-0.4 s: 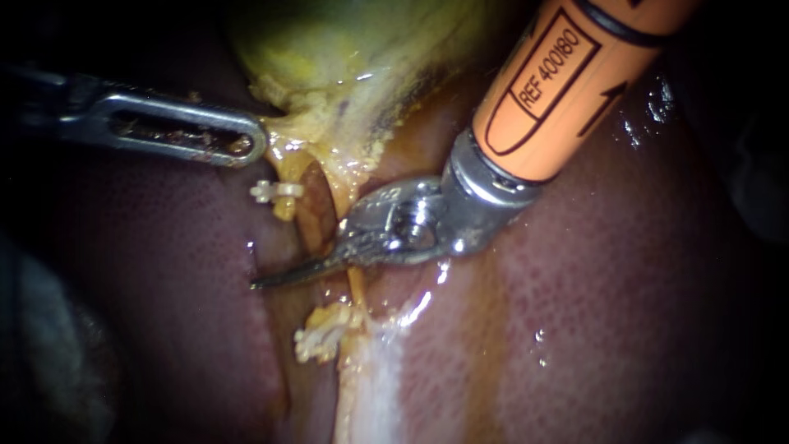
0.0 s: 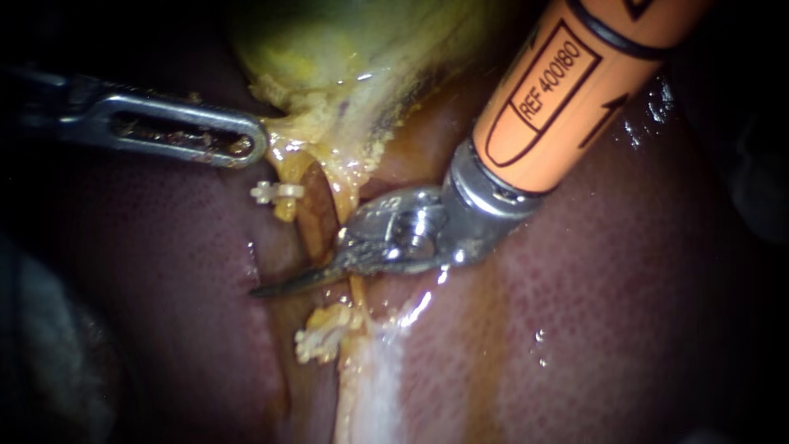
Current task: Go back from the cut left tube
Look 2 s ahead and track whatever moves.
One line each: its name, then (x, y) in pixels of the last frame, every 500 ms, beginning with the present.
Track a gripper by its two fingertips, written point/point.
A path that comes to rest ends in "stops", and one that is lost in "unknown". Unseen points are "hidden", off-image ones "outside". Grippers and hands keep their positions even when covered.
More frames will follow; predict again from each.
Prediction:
left gripper: (266, 141)/(264, 148) (266, 143)/(264, 150) (266, 144)/(264, 152) (267, 146)/(265, 154) (284, 160)/(282, 167)
right gripper: (250, 291)/(251, 294) (254, 260)/(260, 322) (331, 245)/(335, 323) (454, 226)/(464, 307) (503, 209)/(513, 290)

